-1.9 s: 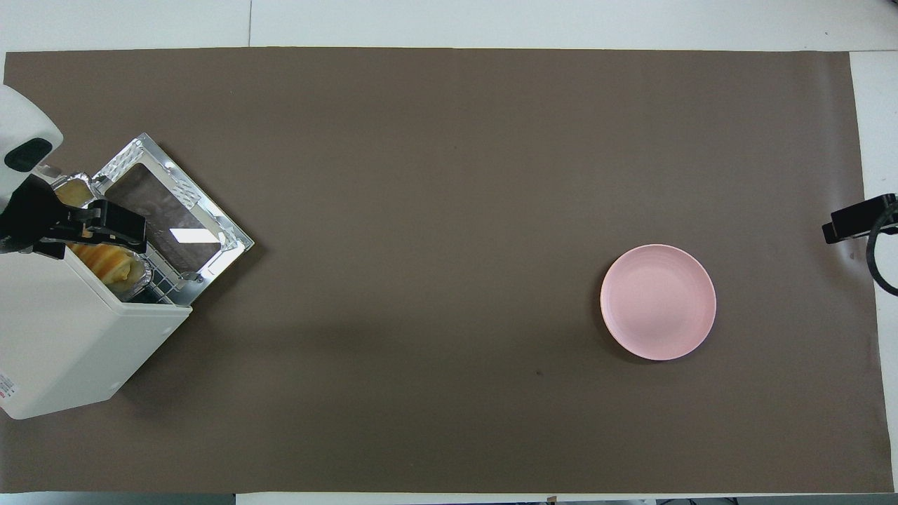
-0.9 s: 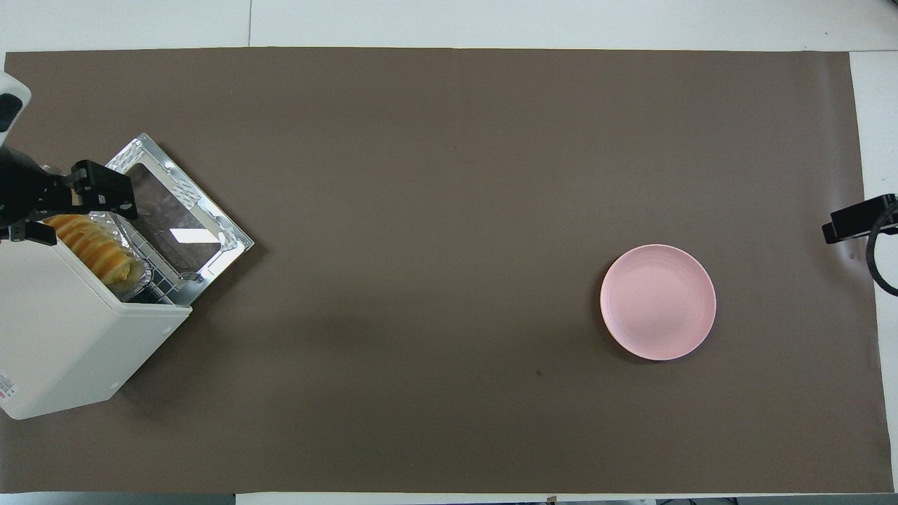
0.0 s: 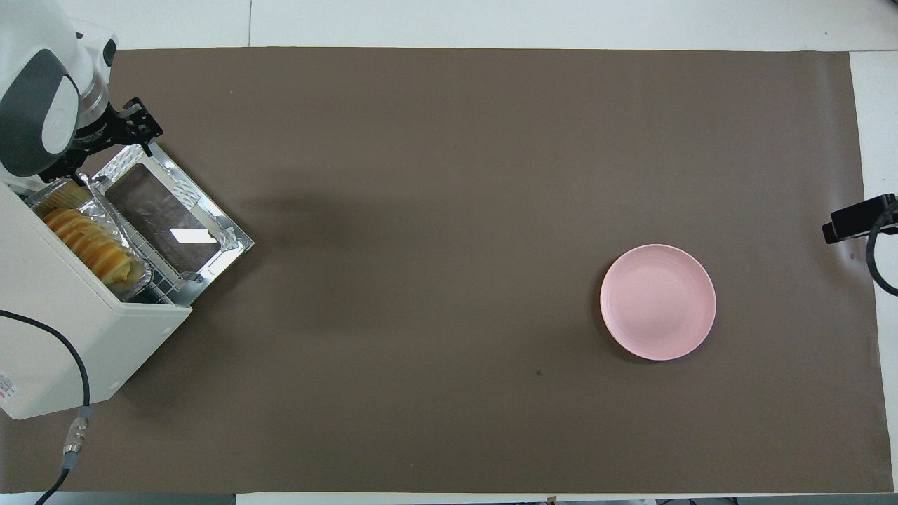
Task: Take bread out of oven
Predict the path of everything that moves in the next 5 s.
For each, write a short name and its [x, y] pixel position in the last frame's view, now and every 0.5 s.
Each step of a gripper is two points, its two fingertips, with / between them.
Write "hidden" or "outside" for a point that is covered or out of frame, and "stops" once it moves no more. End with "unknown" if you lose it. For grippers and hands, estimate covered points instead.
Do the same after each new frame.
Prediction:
foil tray: [90, 238] [90, 238] [90, 238] [90, 238] [100, 235] [133, 224] [289, 199] [394, 223] [423, 243] stops
golden bread roll: [91, 244] [91, 244] [91, 244] [91, 244] [101, 240] [139, 215] [294, 189] [397, 215] [426, 236] stops
robot's left gripper: [141, 150]/[77, 177] [152, 167]/[97, 197] [151, 192]/[98, 222] [163, 199]/[112, 228] [144, 220]/[128, 229] [165, 203]/[164, 204] [343, 183]/[342, 183] [457, 243]/[456, 243] [462, 244]/[457, 243] [447, 203]/[397, 203] [223, 173]/[147, 184]
robot's right gripper: outside/[830, 231] outside/[830, 231] outside/[830, 231] outside/[830, 231] outside/[830, 231] outside/[831, 231] outside/[833, 231] outside/[833, 231] outside/[829, 231] [882, 224]/[804, 232] [725, 217]/[652, 214]

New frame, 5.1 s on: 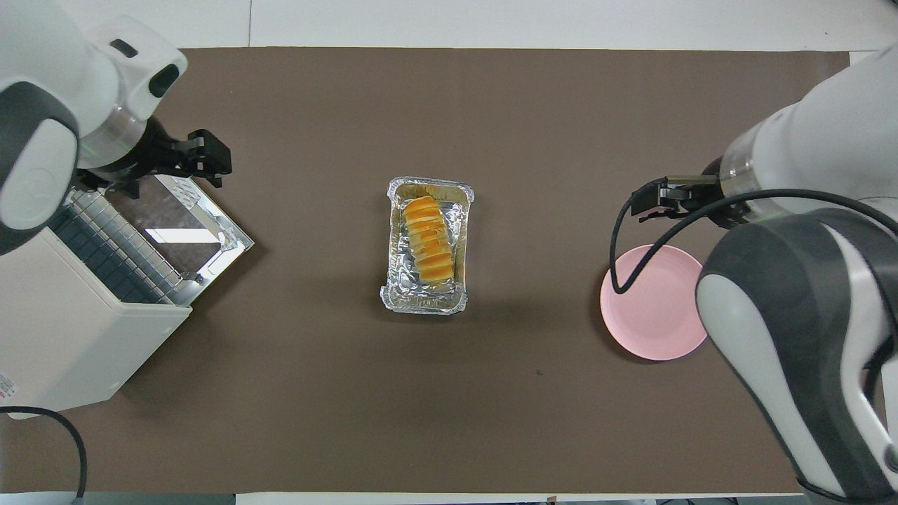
foil tray: [427, 245] [427, 245] [427, 245] [427, 245] [427, 245] [432, 240] [509, 183] [596, 151] [630, 138] stops
golden bread roll: [429, 240] [429, 240] [429, 240] [429, 240] [429, 240] [436, 233] [512, 181] [596, 148] [628, 135] stops
robot's left gripper: [188, 195]/[109, 206] [131, 249]/[45, 255] [120, 261]/[35, 264] [126, 267]/[42, 270] [117, 280]/[35, 286] [117, 282]/[34, 287] [111, 282]/[28, 287] stops
robot's right gripper: [692, 211]/[622, 206] [588, 204]/[530, 194] [497, 237]/[446, 225] [496, 250]/[449, 243] [482, 246]/[464, 244] [473, 237]/[472, 237] [547, 177]/[546, 177] [664, 133]/[663, 133] [670, 130]/[670, 130] [669, 133]/[662, 133] [703, 142]/[659, 149]

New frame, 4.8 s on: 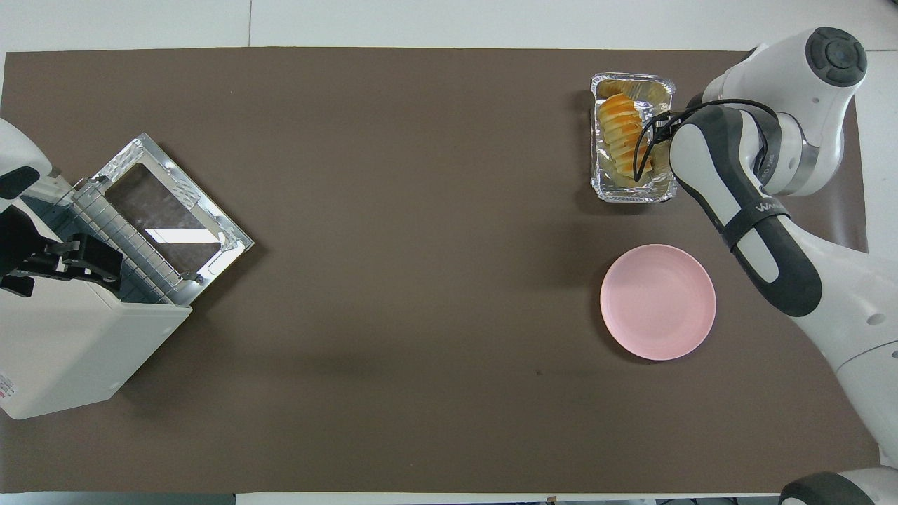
golden bread roll: [623, 136] [623, 136] [623, 136] [623, 136] [623, 136] [624, 135] [636, 137] [661, 177] [677, 229] [666, 272] [644, 299]
robot's right gripper: [689, 143]/[657, 147] [702, 137]/[650, 144] [667, 141]/[617, 146] [653, 143]/[604, 147] [643, 142]/[619, 143] [635, 142]/[630, 142] [646, 142]/[640, 142] [676, 164]/[669, 164] [684, 253]/[677, 253] [662, 306]/[656, 306] [649, 308]/[643, 308]

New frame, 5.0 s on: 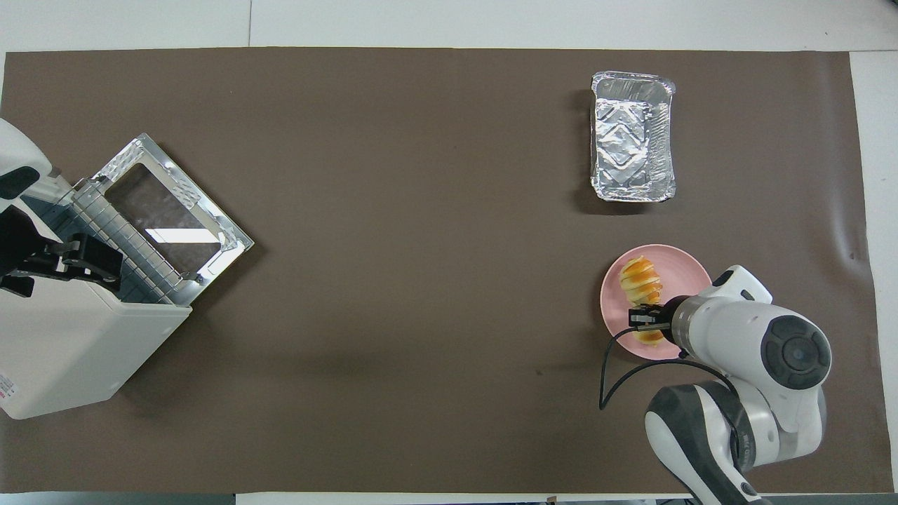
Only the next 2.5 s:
robot's right gripper: [651, 308]/[642, 308] [686, 297]/[635, 298] [780, 244]/[715, 251] [867, 240]/[793, 257] [886, 224]/[811, 241] [887, 237]/[814, 252]

